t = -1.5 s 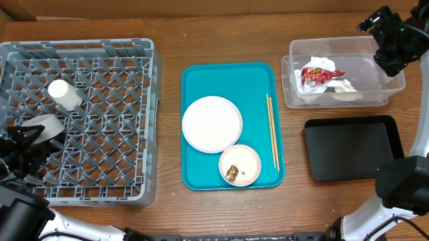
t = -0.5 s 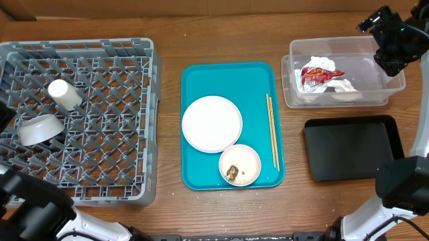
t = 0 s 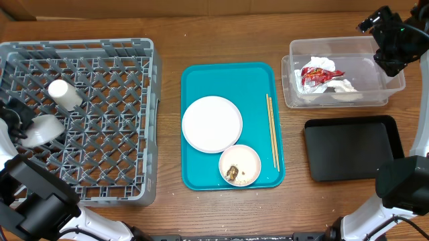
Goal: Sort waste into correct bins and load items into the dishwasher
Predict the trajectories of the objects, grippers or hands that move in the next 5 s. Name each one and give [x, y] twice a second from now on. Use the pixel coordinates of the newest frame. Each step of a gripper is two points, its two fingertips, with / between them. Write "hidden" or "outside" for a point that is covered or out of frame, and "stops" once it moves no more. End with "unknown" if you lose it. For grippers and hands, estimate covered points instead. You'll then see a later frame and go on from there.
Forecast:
robot's left gripper: [29, 124]/[29, 124] [39, 121]/[39, 121] [68, 84]/[82, 68] [201, 86]/[227, 88] [241, 124]/[261, 132] [229, 117]/[261, 127] [239, 98]/[267, 106] [240, 93]/[258, 98] [232, 110]/[249, 108] [231, 119]/[243, 116] [233, 118]/[244, 115]

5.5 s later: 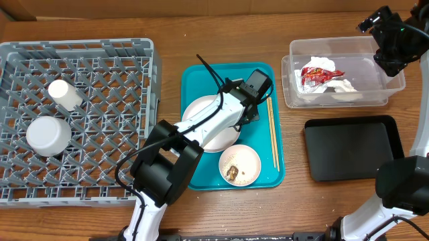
pale pink plate: [211, 123] [208, 93] [177, 48] [137, 37] [128, 45] [132, 48] [135, 52] [139, 61] [143, 69] [145, 74] [145, 74]
robot's left gripper: [238, 116]/[238, 116] [247, 90]/[248, 90] [206, 38]/[207, 38] [138, 31]/[138, 31] [131, 35]/[131, 35] [127, 39]/[127, 39] [129, 45]/[130, 44] [128, 52]/[131, 47] [111, 53]/[121, 43] [129, 54]/[154, 49] [196, 81]/[228, 91]

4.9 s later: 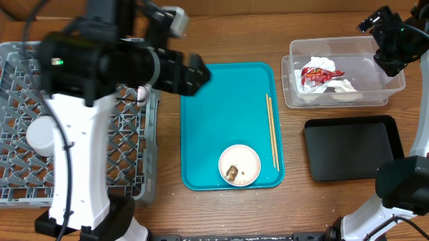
small pink bowl: [239, 165] [239, 165] [239, 165] [239, 165] [239, 165] [239, 165] [239, 165] [239, 165] [239, 165] [240, 163] [235, 147]
brown food scrap: [232, 173] [232, 173] [232, 173] [232, 173] [232, 173] [232, 173] [232, 173] [232, 173] [232, 173] [233, 171] [231, 157]
robot's left gripper: [181, 72]/[213, 79] [229, 112]/[260, 130] [239, 120]/[269, 136] [248, 126]/[280, 141] [271, 142]/[297, 163] [264, 153]/[282, 166] [256, 164]/[276, 174] [254, 167]/[270, 172] [250, 161]/[266, 165] [247, 150]/[264, 155] [233, 133]/[251, 135]

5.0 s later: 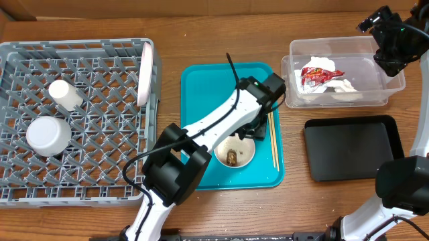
small pink bowl: [235, 147] [214, 117] [208, 114] [208, 114] [208, 114] [208, 114] [208, 114] [208, 114] [208, 114] [209, 113] [215, 111]
brown food scrap: [231, 157] [213, 127] [208, 124] [208, 124] [208, 124] [208, 124] [208, 124] [208, 124] hidden hidden hidden
robot's left gripper: [233, 133]/[251, 135] [210, 104]/[229, 104] [213, 82]/[234, 83] [179, 38]/[213, 35] [46, 37]/[84, 14] [19, 48]/[56, 22] stops
robot's right gripper: [359, 29]/[378, 60] [359, 29]/[378, 60] [359, 29]/[378, 60] [359, 29]/[378, 60] [359, 29]/[378, 60] [319, 24]/[341, 49] [198, 90]/[229, 81] [179, 116]/[195, 107] [183, 123]/[193, 118] [192, 122]/[197, 120] [199, 116]/[199, 116]

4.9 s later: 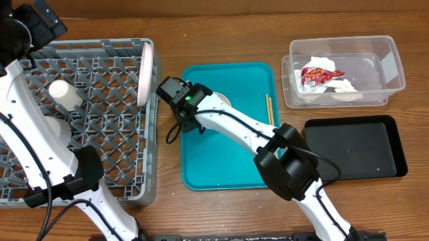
small pink bowl: [212, 111] [223, 109] [258, 93] [318, 80] [365, 85] [371, 102] [365, 118] [358, 135] [356, 139] [355, 132] [350, 133]
clear plastic bin: [344, 72] [344, 72] [344, 72] [353, 71] [359, 70] stops
brown food scrap: hidden hidden hidden [338, 78] [357, 87] [368, 104] [366, 121] [364, 139] hidden [362, 155] [362, 155]
robot's right gripper: [198, 118]/[198, 118] [207, 115]/[207, 115] [230, 97]/[230, 97] [304, 67]/[304, 67] [350, 70]/[350, 70] [372, 79]/[372, 79] [368, 108]/[368, 108] [353, 123]/[353, 123] [360, 125]/[360, 125] [361, 116]/[361, 116] [363, 111]/[363, 111]

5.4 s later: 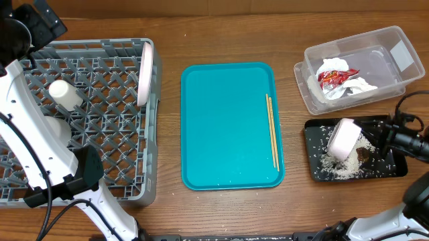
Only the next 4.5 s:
small pink bowl: [344, 139] [352, 137] [354, 131] [355, 126] [357, 124] [357, 124] [355, 123] [341, 119] [308, 110] [268, 97]
robot's right gripper: [353, 123]/[353, 123] [364, 121]/[364, 121] [367, 116]/[367, 116] [370, 113]/[370, 113] [372, 111]/[372, 111] [372, 111]/[372, 111] [372, 111]/[372, 111] [353, 108]/[352, 108] [333, 91]/[333, 92] [272, 75]/[272, 75]

